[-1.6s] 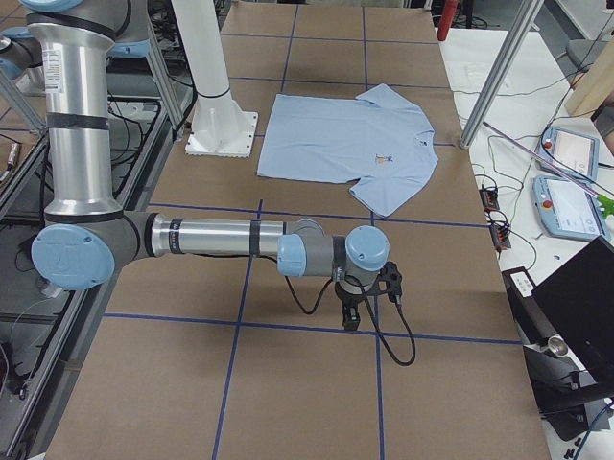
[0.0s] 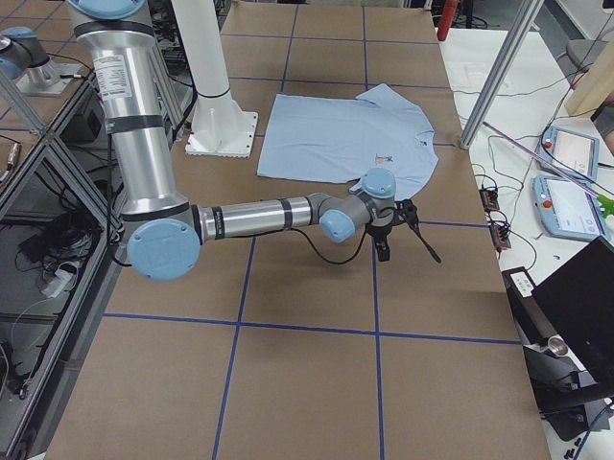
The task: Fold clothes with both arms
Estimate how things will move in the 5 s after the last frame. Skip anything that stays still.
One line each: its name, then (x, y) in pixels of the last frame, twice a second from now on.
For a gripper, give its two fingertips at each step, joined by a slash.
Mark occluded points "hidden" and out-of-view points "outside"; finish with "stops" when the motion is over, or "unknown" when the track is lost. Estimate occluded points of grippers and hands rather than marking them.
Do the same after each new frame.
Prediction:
robot's left gripper: outside outside outside outside outside outside outside outside outside outside (383, 27)/(379, 32)
robot's right gripper: (375, 234)/(382, 258) (391, 204)/(391, 226) (393, 202)/(388, 223) (388, 203)/(383, 222) (387, 206)/(385, 214) (384, 185)/(384, 186) (389, 150)/(389, 150) (391, 145)/(390, 146) (393, 127)/(386, 143) (403, 115)/(396, 136) (415, 126)/(411, 150)

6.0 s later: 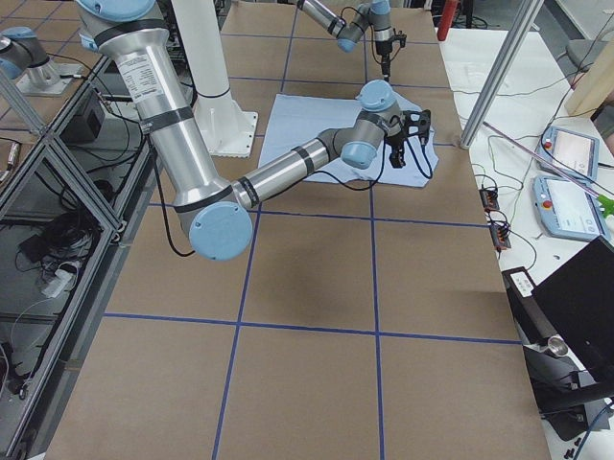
robot's left gripper: (387, 78)/(386, 83) (388, 81)/(387, 85) (387, 82)/(386, 86) (386, 83)/(385, 86) (385, 84)/(383, 87) (383, 86)/(382, 89) (381, 88)/(381, 88) (379, 93)/(379, 93) (384, 108)/(384, 109) (390, 112)/(391, 114) (371, 105)/(374, 107)

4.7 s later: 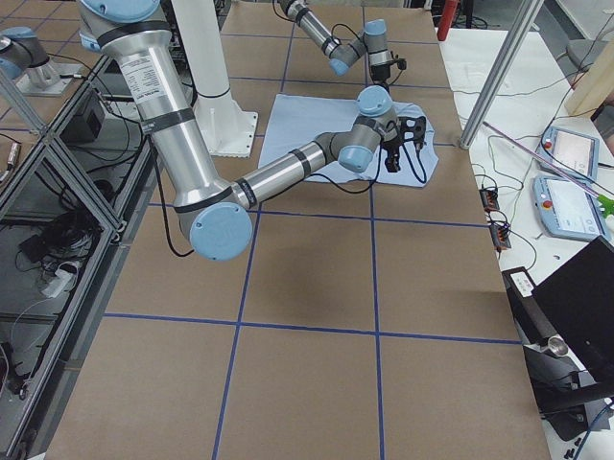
robot's left gripper: (386, 111)/(387, 113) (362, 101)/(365, 102) (344, 92)/(346, 90) (340, 85)/(341, 83) (340, 82)/(341, 79) (341, 83)/(342, 81) stops
robot's right gripper: (402, 144)/(398, 169) (383, 134)/(378, 159) (331, 128)/(323, 149) (296, 140)/(285, 157) (280, 152)/(269, 165) (273, 160)/(263, 171) (269, 164)/(260, 173) (265, 164)/(257, 173) (264, 166)/(256, 175) (263, 169)/(256, 177) (260, 168)/(260, 169)

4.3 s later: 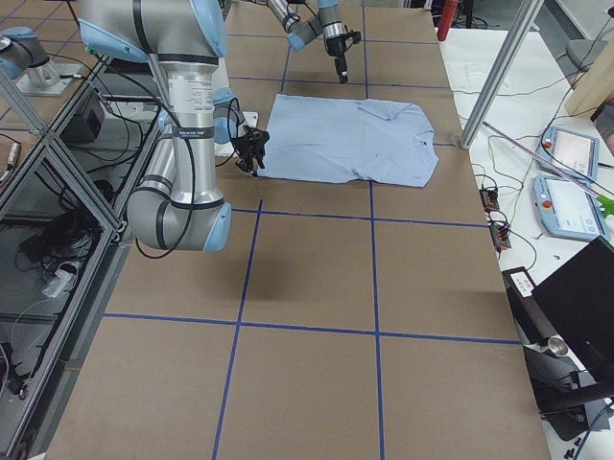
robot's left gripper: (343, 85)/(345, 84) (343, 86)/(346, 84) (332, 94)/(335, 93) (308, 92)/(311, 96) (290, 89)/(294, 95) (278, 94)/(282, 100) (274, 99)/(275, 101) (274, 98)/(274, 98) (274, 96)/(274, 96) (271, 92)/(271, 92) (267, 91)/(267, 91)
robot's right gripper: (263, 169)/(256, 177) (260, 172)/(259, 173) (261, 163)/(261, 163) (263, 157)/(262, 158) (262, 158)/(262, 158) (262, 158)/(262, 158) (262, 158)/(262, 158) (263, 158)/(262, 158) (263, 157)/(263, 157) (263, 149)/(263, 150) (259, 147)/(259, 147)

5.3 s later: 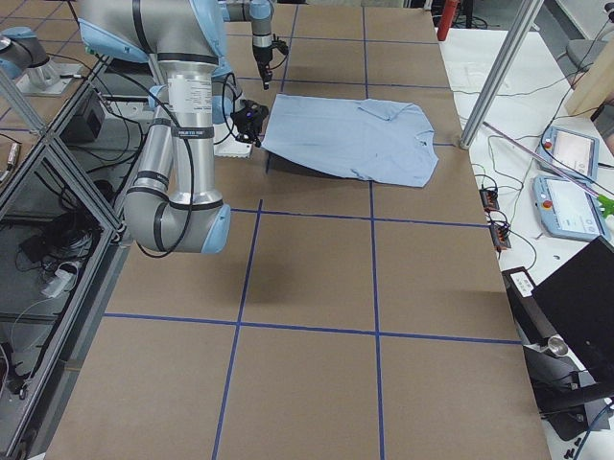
light blue t-shirt: (351, 138) (351, 138) (351, 138) (351, 138) (351, 138) (351, 137) (353, 138) (357, 141) (362, 145) (368, 146) (375, 146)
robot's left gripper: (269, 93)/(270, 94) (274, 93)/(276, 97) (277, 94)/(280, 97) (277, 97)/(280, 101) (281, 97)/(282, 97) (281, 96)/(281, 96) (270, 88)/(270, 88) (285, 82)/(285, 83) (330, 81)/(330, 81) (365, 87)/(365, 87) (390, 89)/(390, 89)
robot's right gripper: (259, 148)/(259, 148) (259, 149)/(259, 149) (259, 150)/(259, 150) (259, 150)/(259, 150) (259, 150)/(259, 150) (259, 150)/(259, 150) (248, 156)/(248, 156) (270, 146)/(270, 146) (335, 149)/(335, 150) (393, 167)/(392, 168) (415, 172)/(415, 172)

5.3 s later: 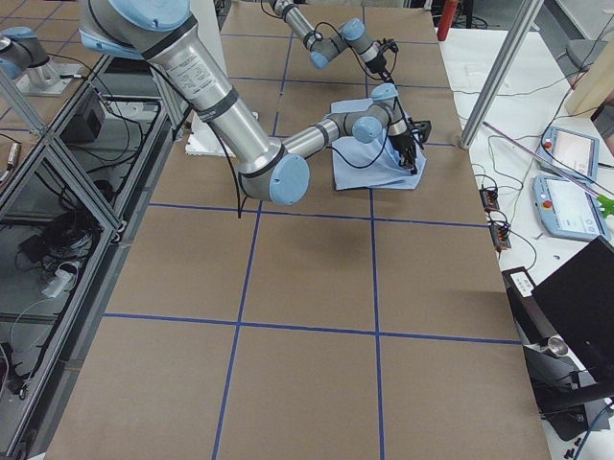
light blue t-shirt: (378, 146) (380, 143) (383, 141) (383, 141) (383, 141) (377, 143) (345, 152) (312, 162) stops
robot's left gripper: (396, 91)/(396, 91) (402, 88)/(403, 88) (398, 84)/(402, 89) (395, 85)/(398, 90) (394, 86)/(398, 90) (394, 85)/(397, 90) (393, 85)/(396, 90) (391, 85)/(394, 89) (361, 92)/(366, 91) (330, 105)/(335, 107) (314, 114)/(319, 118)
robot's right gripper: (415, 173)/(415, 174) (414, 173)/(413, 174) (394, 165)/(391, 174) (358, 170)/(353, 180) (350, 172)/(345, 181) (348, 177)/(348, 178) (307, 168)/(307, 168) (247, 156)/(246, 156) (259, 145)/(250, 158) (314, 142)/(301, 160) (337, 155)/(326, 173)

